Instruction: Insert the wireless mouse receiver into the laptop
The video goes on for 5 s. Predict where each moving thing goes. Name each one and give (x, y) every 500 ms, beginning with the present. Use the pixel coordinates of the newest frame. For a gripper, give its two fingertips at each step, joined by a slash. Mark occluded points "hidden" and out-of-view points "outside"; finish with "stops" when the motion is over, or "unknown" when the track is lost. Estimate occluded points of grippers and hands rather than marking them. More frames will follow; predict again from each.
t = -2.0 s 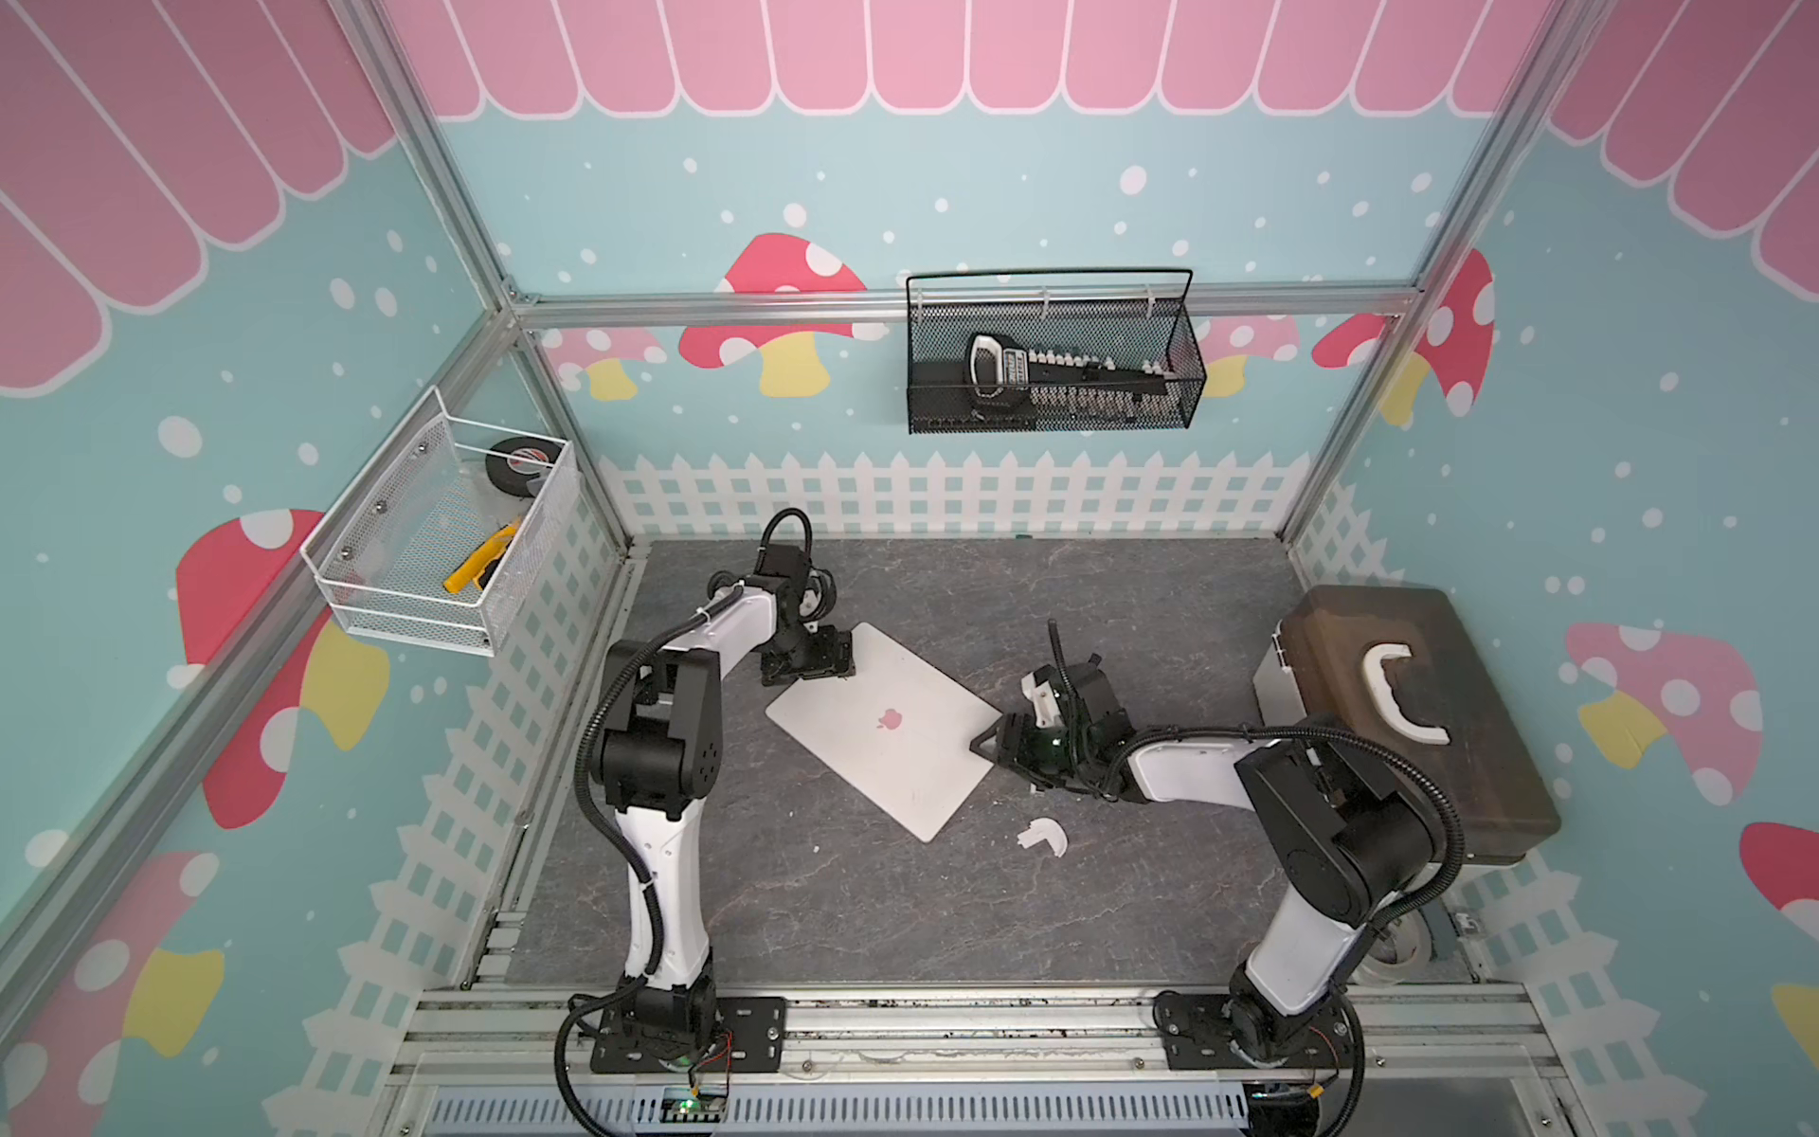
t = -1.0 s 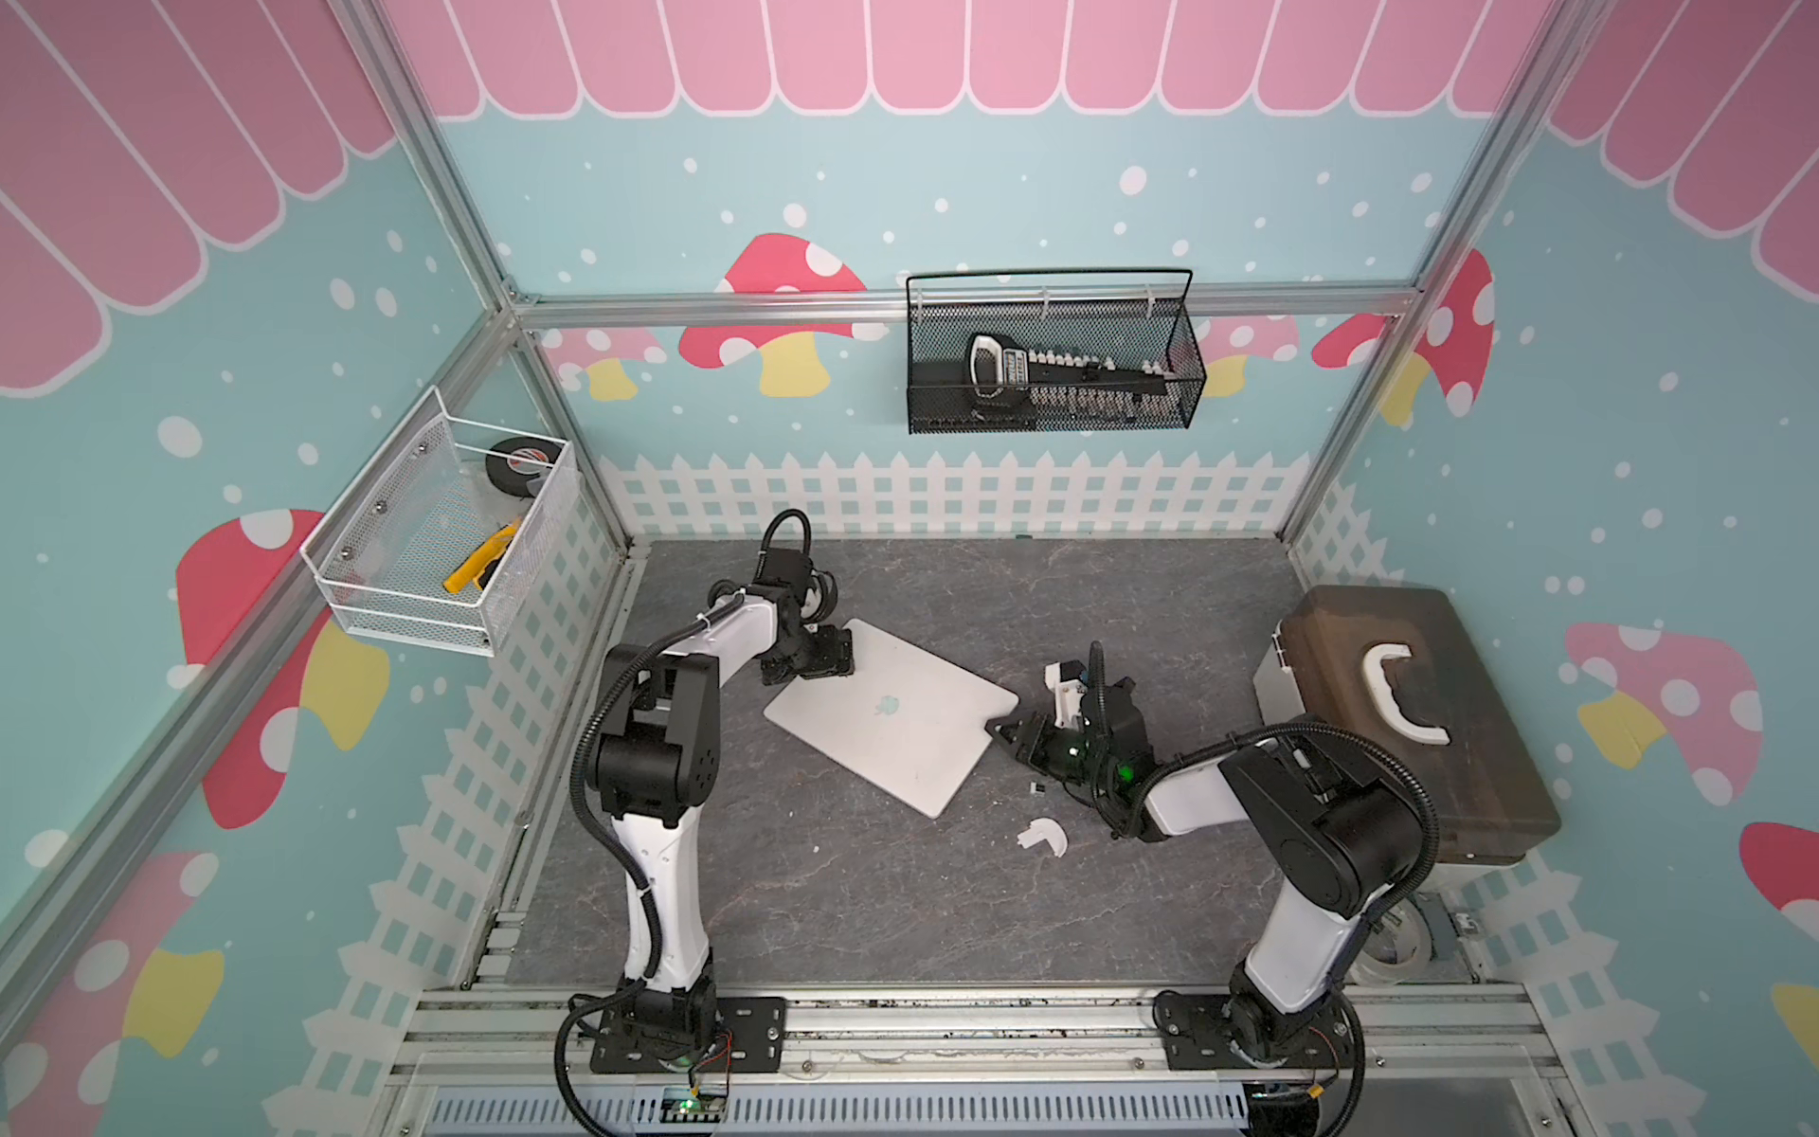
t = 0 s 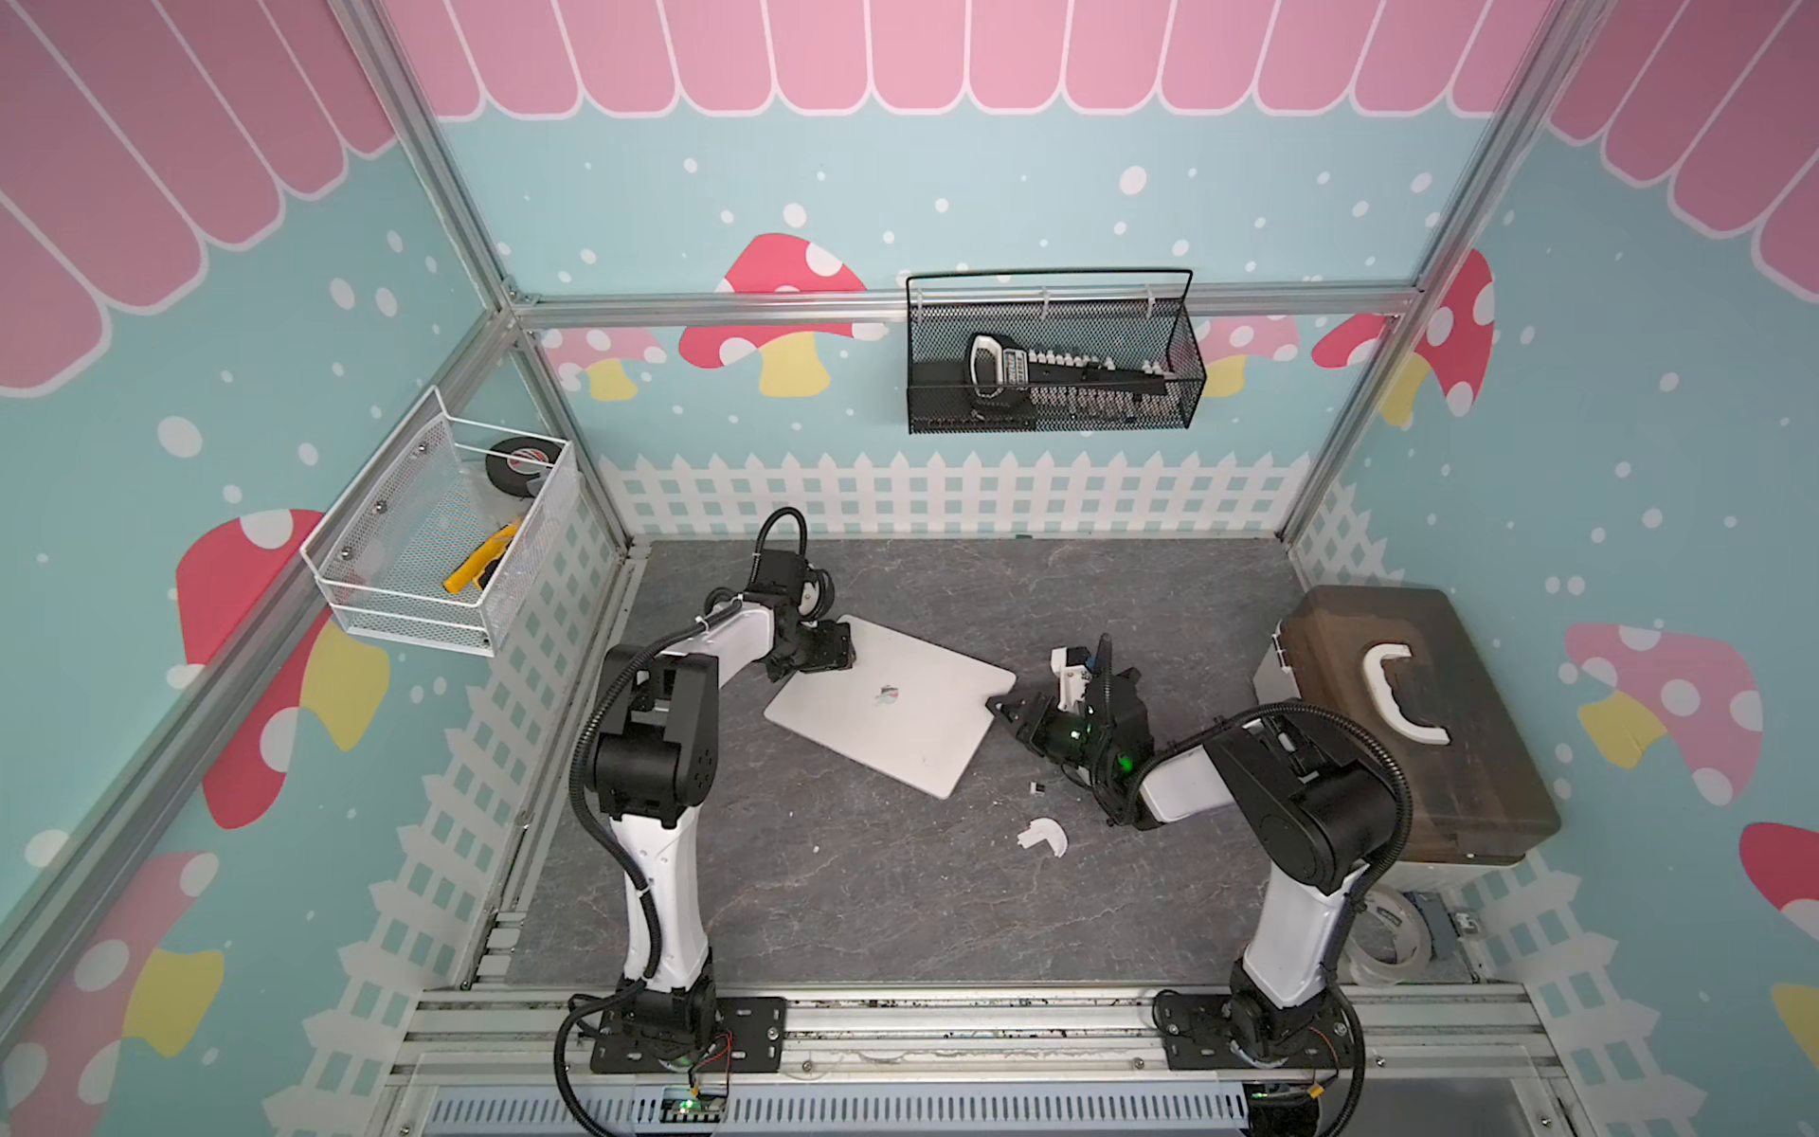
robot's left gripper: (810, 666)/(857, 660) (814, 664)/(855, 657) (817, 662)/(856, 657) (814, 653)/(864, 650) (825, 670)/(879, 673) (839, 706)/(891, 705) (805, 654)/(861, 659) (811, 674)/(863, 684) stops
robot's right gripper: (986, 701)/(994, 709) (982, 706)/(995, 718) (977, 724)/(991, 738) (971, 724)/(984, 737) (978, 730)/(1014, 743) (989, 719)/(1039, 728) (975, 745)/(1024, 766) (973, 759)/(1017, 788) (960, 748)/(998, 778) (968, 745)/(994, 762) (948, 728)/(965, 737)

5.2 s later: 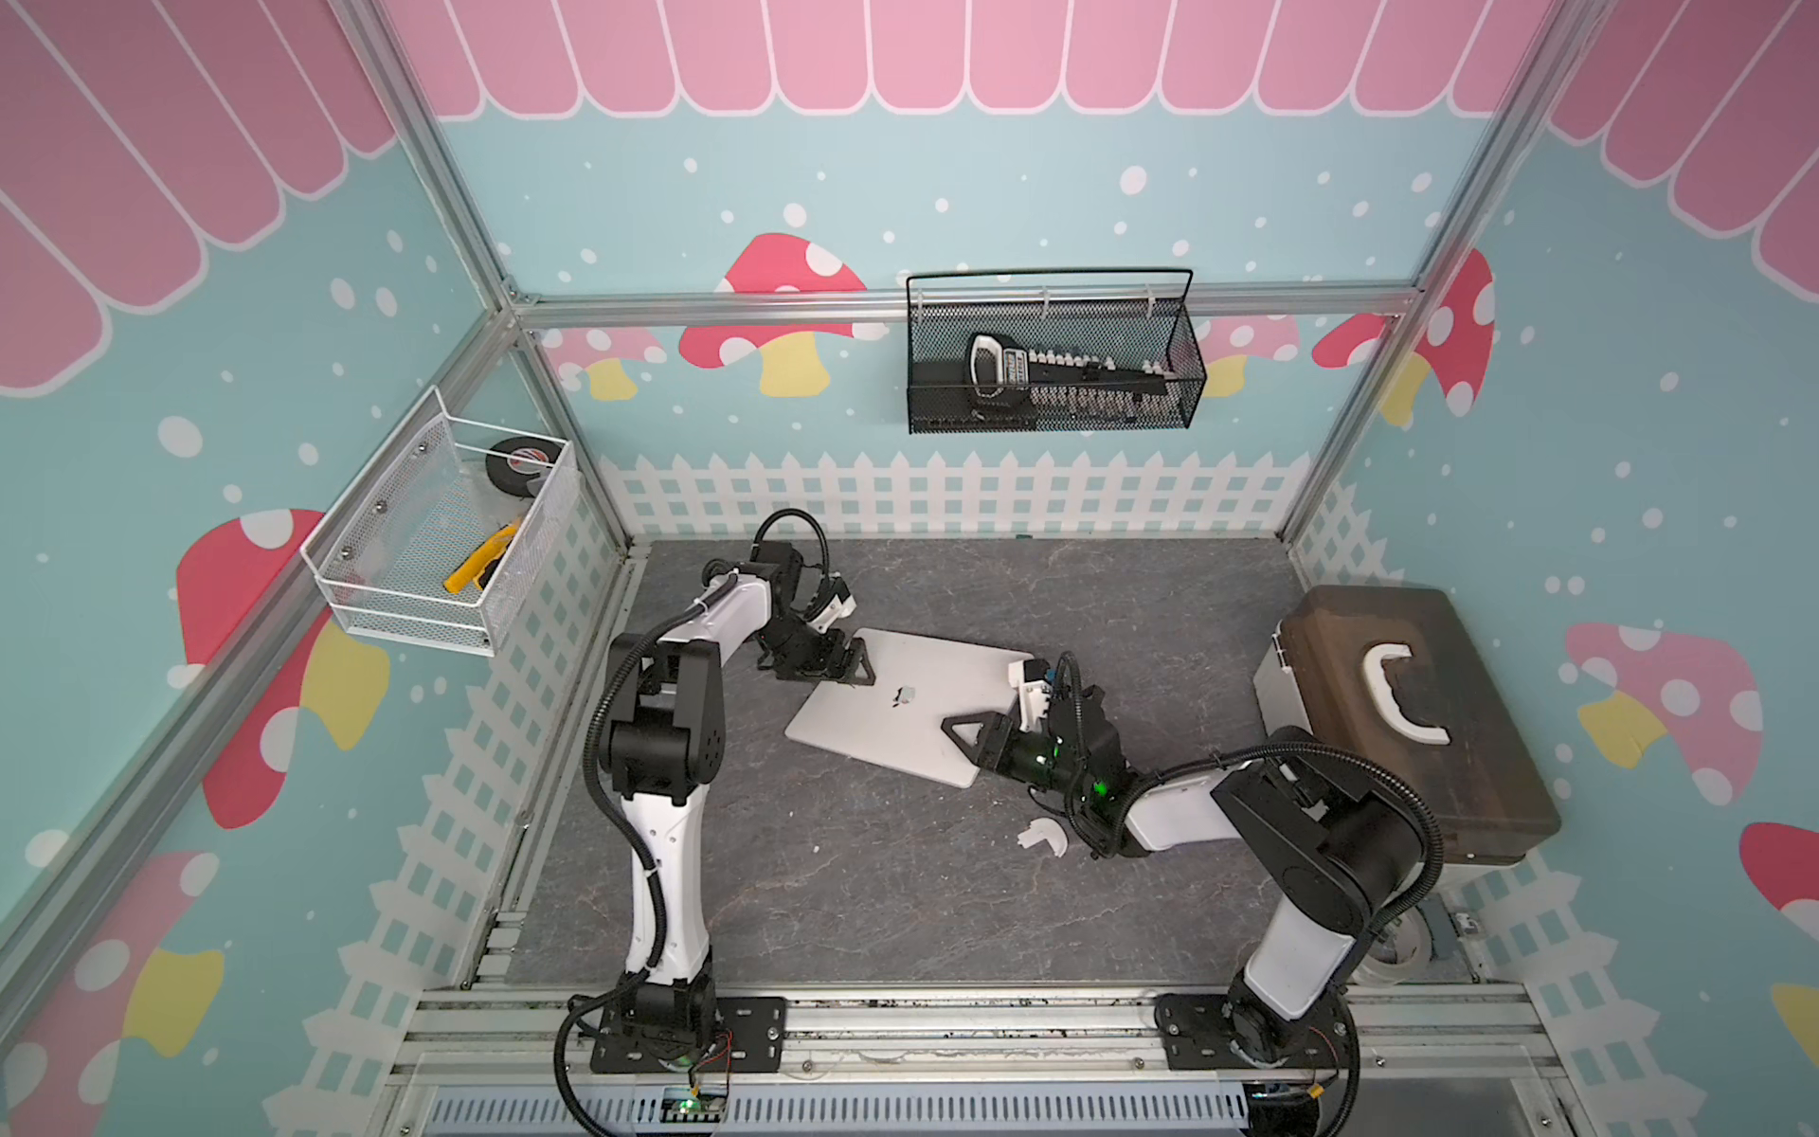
silver laptop: (907, 705) (901, 699) (914, 689) (921, 666) (924, 657) (917, 658) (917, 659) (903, 655) (885, 654) (865, 665) (855, 662)
robot's left gripper: (826, 682)/(872, 684) (814, 674)/(863, 663) (794, 643)/(838, 617) (834, 703)/(855, 662) (873, 704)/(880, 667) (902, 721)/(908, 685) (916, 701)/(917, 690) (905, 682)/(905, 676) (878, 689)/(878, 683) (854, 690)/(856, 685) (841, 689)/(844, 684)
robot's right gripper: (943, 723)/(956, 729) (949, 723)/(954, 726) (962, 712)/(965, 714) (965, 678)/(968, 682) (959, 675)/(961, 679) (953, 672)/(955, 677) (952, 676)/(954, 681) (947, 672)/(954, 689) (955, 687)/(980, 708) (1008, 734)/(1043, 722) (1030, 798)/(1046, 780)

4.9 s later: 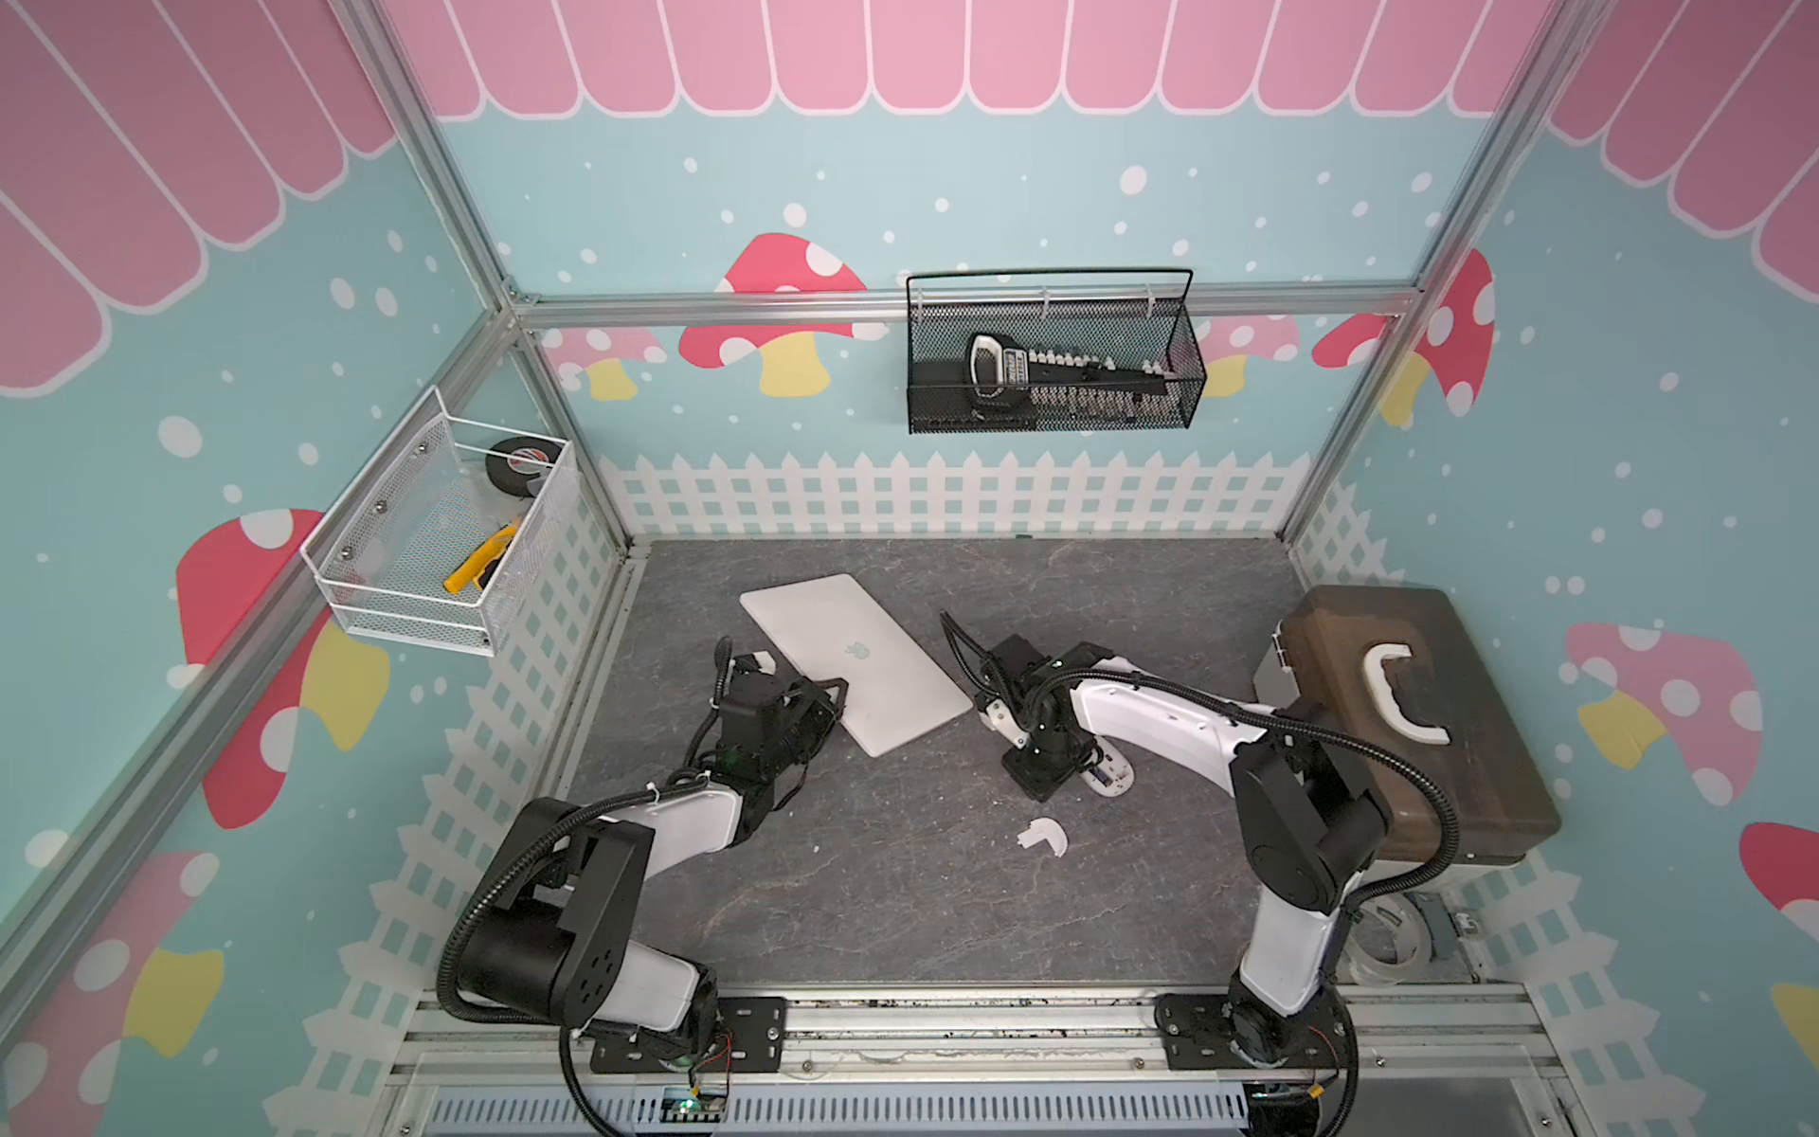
robot's right gripper: (1030, 794)/(1052, 772) (1029, 801)/(1045, 781) (1026, 795)/(1037, 782) (1025, 800)/(1042, 783) (1028, 802)/(1038, 793) (1023, 792)/(1027, 790) (983, 751)/(989, 754) (1006, 738)/(1022, 754) (981, 674)/(1008, 660) (1006, 727)/(1034, 729) (990, 730)/(1012, 740)

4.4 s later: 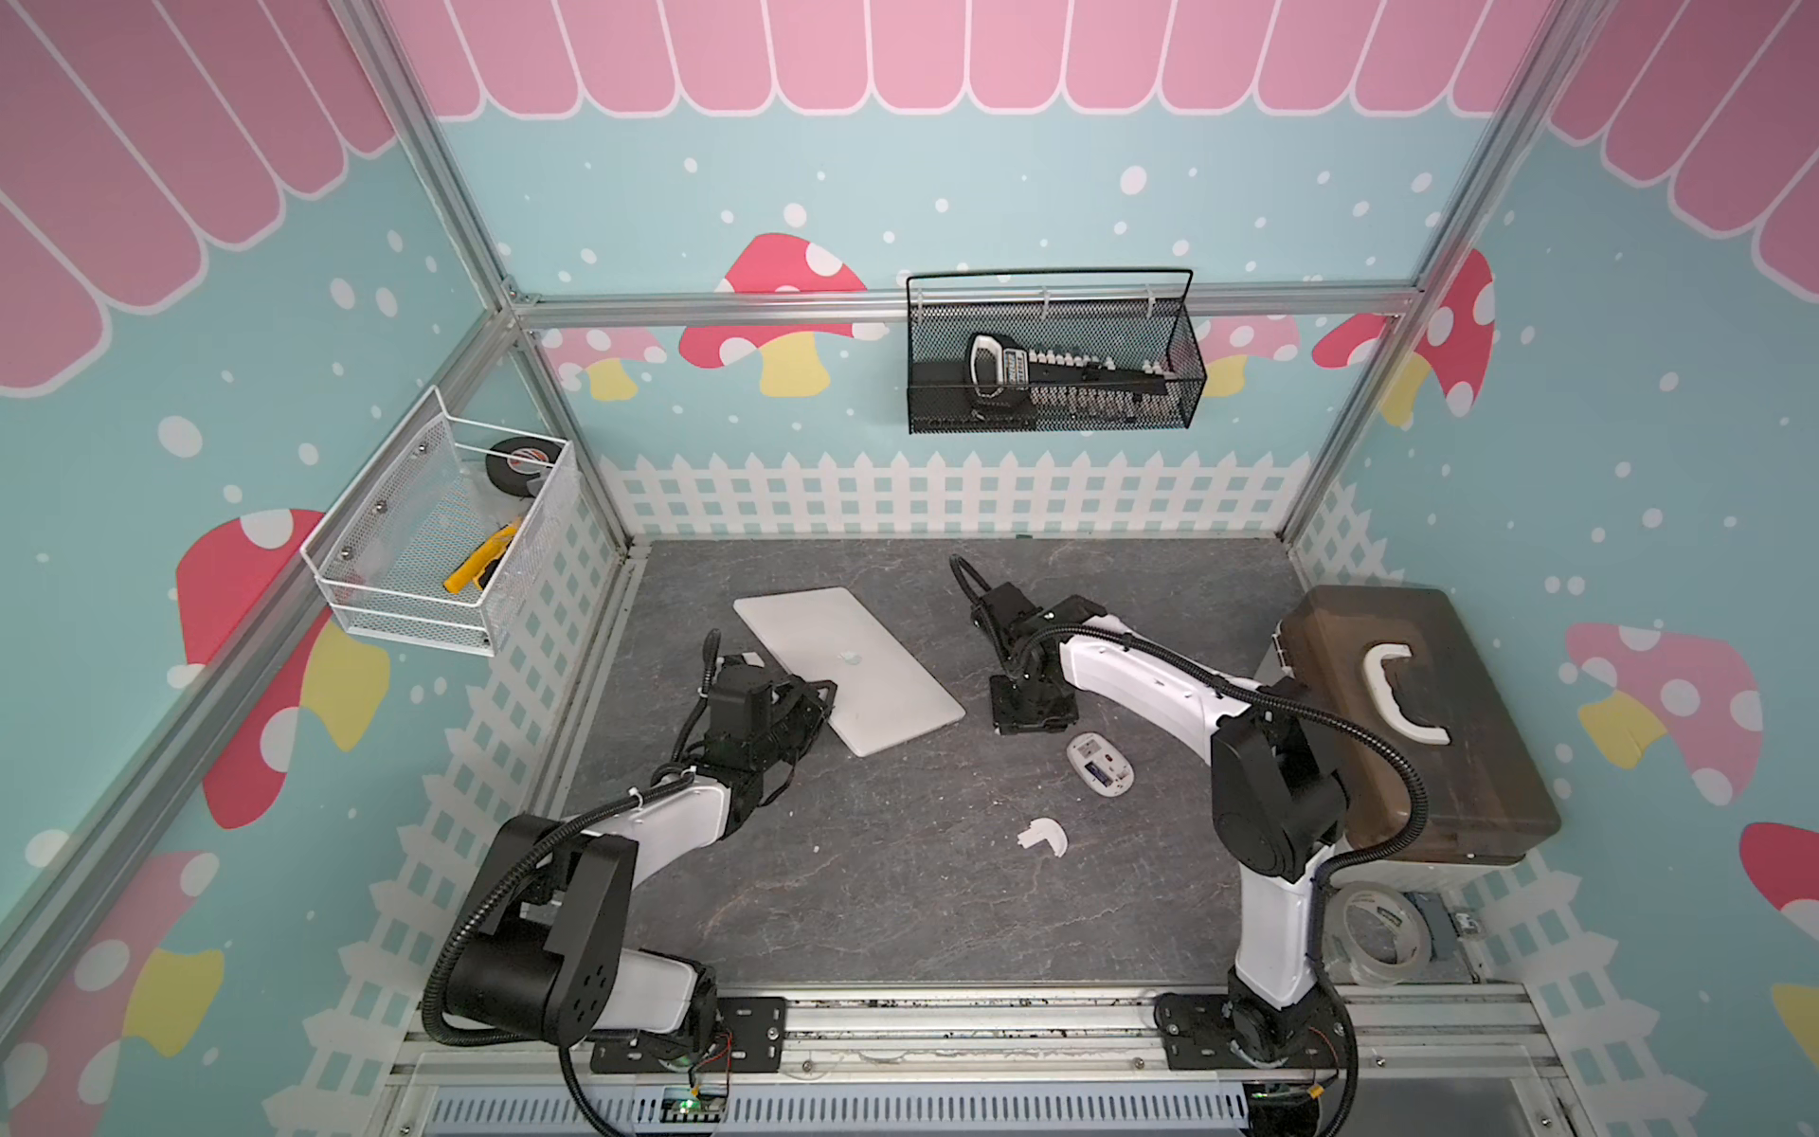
robot's right gripper: (1010, 727)/(1037, 726) (989, 727)/(1013, 737) (993, 724)/(1011, 731) (997, 728)/(1006, 731) (995, 731)/(1000, 732) (998, 786)/(1008, 780) (999, 795)/(1015, 783) (1002, 792)/(1012, 786) (998, 790)/(1009, 784) (1001, 788)/(1004, 786) (974, 789)/(977, 787)

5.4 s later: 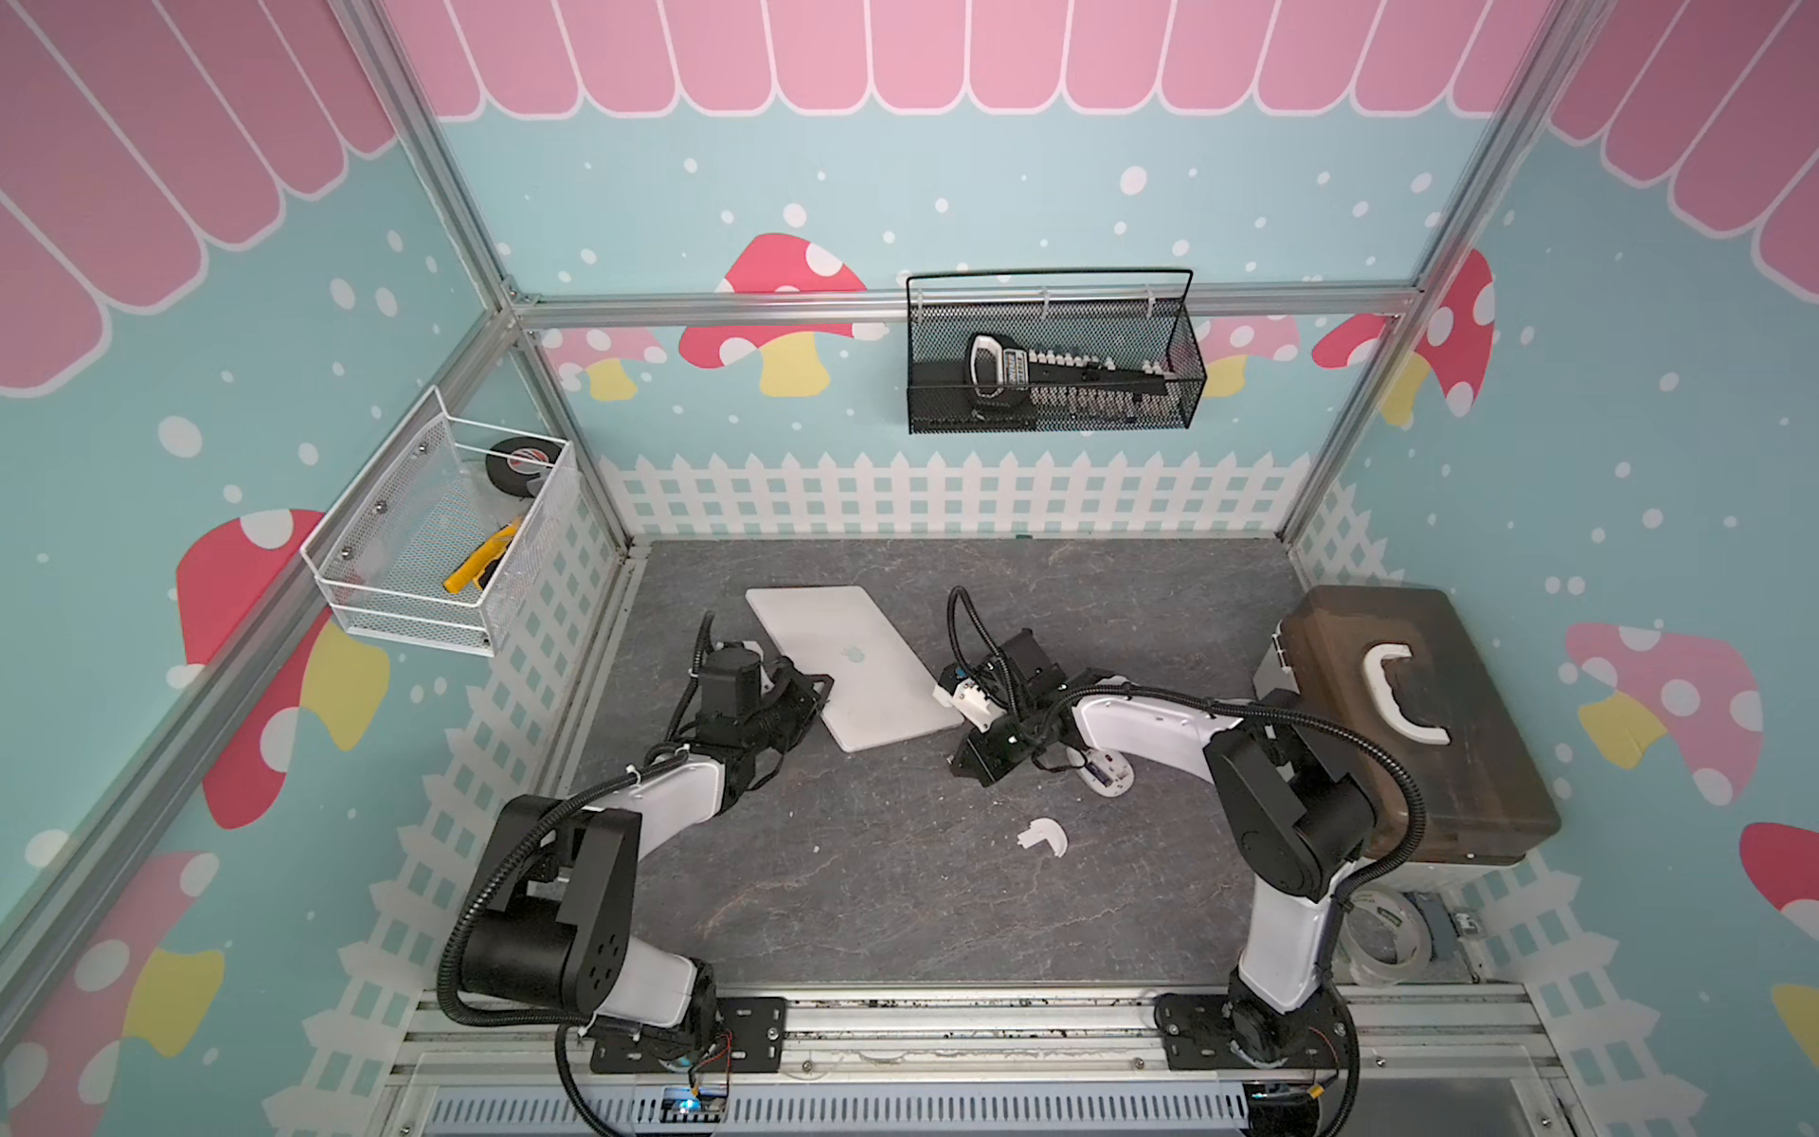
tiny USB mouse receiver: (952, 767) (947, 750) (944, 739) stops
robot's right gripper: (954, 769)/(957, 768) (944, 751)/(947, 749) (944, 740)/(947, 739) stops

